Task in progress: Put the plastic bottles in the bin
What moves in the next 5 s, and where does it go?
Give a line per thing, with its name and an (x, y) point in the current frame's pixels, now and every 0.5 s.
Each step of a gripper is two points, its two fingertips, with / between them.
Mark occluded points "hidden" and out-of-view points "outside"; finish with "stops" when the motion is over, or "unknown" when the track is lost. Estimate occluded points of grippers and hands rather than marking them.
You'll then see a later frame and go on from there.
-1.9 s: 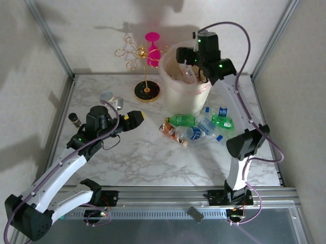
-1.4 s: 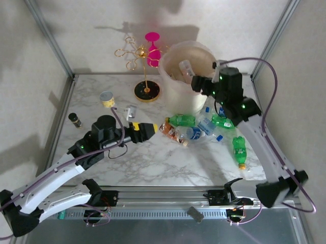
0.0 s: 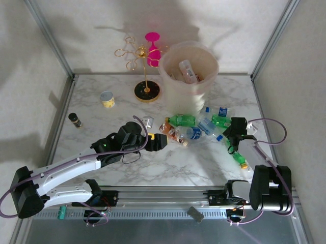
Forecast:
green bottle with yellow cap: (236, 155) (229, 166) (223, 175) (220, 183) (220, 183) (220, 183) (220, 183) (220, 183) (223, 181) (222, 173) (207, 152)
robot's left gripper: (154, 136)/(167, 138) (154, 136)/(166, 138) (153, 136)/(166, 138) (154, 135)/(167, 137) (153, 135)/(166, 136) (153, 134)/(166, 135) (187, 160)/(195, 176) (212, 166)/(215, 183) (216, 170)/(218, 185) (215, 169)/(217, 180) (194, 151)/(198, 161)
robot's right gripper: (232, 133)/(245, 146) (228, 133)/(239, 145) (230, 135)/(237, 152) (223, 147)/(228, 164) (217, 154)/(224, 171) (211, 156)/(219, 172) (228, 126)/(235, 144) (224, 123)/(231, 140) (225, 123)/(232, 140) (225, 122)/(233, 139) (229, 111)/(237, 125)

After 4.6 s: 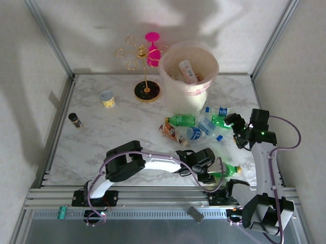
green bottle with yellow cap: (222, 171) (203, 147) (182, 115) (174, 106) (173, 104) (177, 100) (185, 90) (193, 80) (197, 76) (199, 78) (200, 78)
robot's left gripper: (214, 167)/(215, 179) (191, 148)/(196, 158) (173, 123)/(183, 131) (169, 115)/(179, 122) (167, 115)/(178, 121) (157, 111)/(174, 121) (125, 110)/(144, 114) (128, 114)/(148, 118) (128, 114)/(148, 117) stops
robot's right gripper: (226, 121)/(234, 137) (226, 109)/(235, 122) (202, 101)/(210, 105) (169, 106)/(175, 107) (173, 101)/(176, 101) (177, 95)/(183, 96) (193, 60)/(202, 62) (194, 52)/(204, 53) (194, 67)/(208, 67) (196, 57)/(217, 59) (211, 70)/(230, 77)

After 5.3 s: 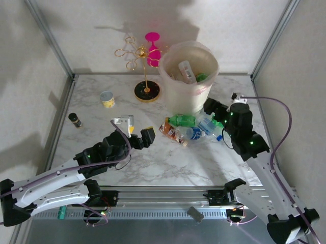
green bottle with yellow cap: (226, 122) (226, 122) (226, 122) (229, 123) (234, 125) (236, 120) (237, 106) (222, 67) (197, 56) (184, 64) (180, 71)
robot's left gripper: (134, 126)/(152, 127) (138, 130)/(155, 130) (137, 130)/(153, 129) (137, 130)/(153, 129) (137, 128)/(154, 127) (138, 127)/(155, 126) (134, 119)/(151, 121) (128, 116)/(147, 118) (125, 117)/(145, 119) stops
robot's right gripper: (209, 100)/(225, 108) (217, 109)/(225, 120) (224, 117)/(226, 129) (225, 117)/(226, 128) (230, 120)/(231, 128) (241, 121)/(241, 130) (236, 103)/(240, 110) (220, 66)/(226, 71) (193, 52)/(200, 56) (179, 67)/(187, 70) (172, 69)/(185, 72)

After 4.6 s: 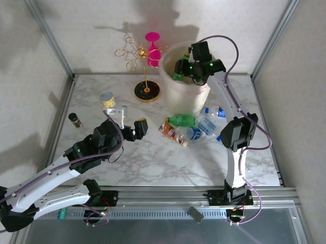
green bottle with yellow cap: (182, 66) (180, 73) (181, 77) stops
brown coffee bottle: (173, 134) (173, 134) (173, 134) (173, 134) (173, 134) (173, 134) (174, 134) (169, 136) (164, 138) (161, 138) (159, 137)
robot's left gripper: (124, 117)/(144, 118) (123, 117)/(143, 119) (122, 119)/(140, 118) (136, 132)/(152, 125) (158, 135)/(171, 126) (158, 132)/(168, 123) (163, 129)/(169, 122) (156, 130)/(163, 124) (151, 132)/(157, 126) (148, 124)/(156, 120) (151, 118)/(157, 118)
robot's right gripper: (177, 69)/(186, 72) (172, 68)/(186, 71) (186, 58)/(202, 62) (203, 98)/(215, 103) (214, 112)/(225, 118) (223, 112)/(235, 119) (221, 116)/(232, 123) (211, 123)/(222, 129) (203, 127)/(214, 133) (197, 128)/(208, 133) (175, 126)/(185, 123)

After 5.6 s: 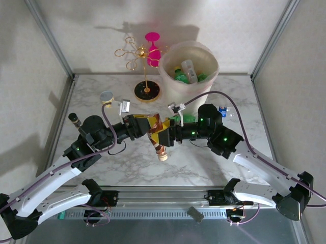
brown coffee bottle: (157, 136) (158, 136) (168, 124) (195, 72) (201, 61) (200, 66) (197, 72) stops
robot's left gripper: (151, 116)/(155, 118) (151, 115)/(156, 118) (122, 105)/(136, 106) (116, 115)/(134, 115) (119, 120)/(138, 121) (121, 120)/(139, 122) (120, 120)/(138, 121) (121, 121)/(138, 122) (127, 132)/(140, 126) (128, 138)/(140, 130) (128, 137)/(140, 130)
robot's right gripper: (152, 137)/(155, 130) (154, 135)/(155, 131) (162, 121)/(168, 118) (190, 69)/(199, 71) (197, 47)/(206, 50) (198, 63)/(208, 65) (193, 64)/(208, 67) (206, 64)/(221, 67) (213, 105)/(223, 110) (198, 127)/(203, 138) (188, 125)/(191, 138)

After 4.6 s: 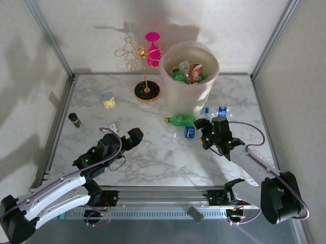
clear bottle with blue label and white cap: (186, 132) (184, 132) (184, 131) (187, 131) (193, 119) (196, 82) (194, 56) (183, 60) (181, 63) (183, 66) (183, 66)
robot's left gripper: (128, 138)/(140, 130) (128, 137)/(140, 130) (127, 137)/(139, 130) (126, 135)/(139, 128) (127, 123)/(141, 120) (125, 117)/(141, 116) (132, 115)/(148, 116) (133, 116)/(150, 116) (133, 116)/(151, 117) (131, 115)/(148, 116) (130, 119)/(145, 118)
robot's right gripper: (195, 125)/(200, 138) (187, 126)/(190, 138) (185, 127)/(188, 136) (189, 127)/(191, 136) (197, 116)/(202, 123) (202, 86)/(211, 90) (196, 48)/(206, 52) (181, 59)/(191, 62) (176, 58)/(190, 61) (187, 46)/(203, 50) (199, 74)/(205, 76)

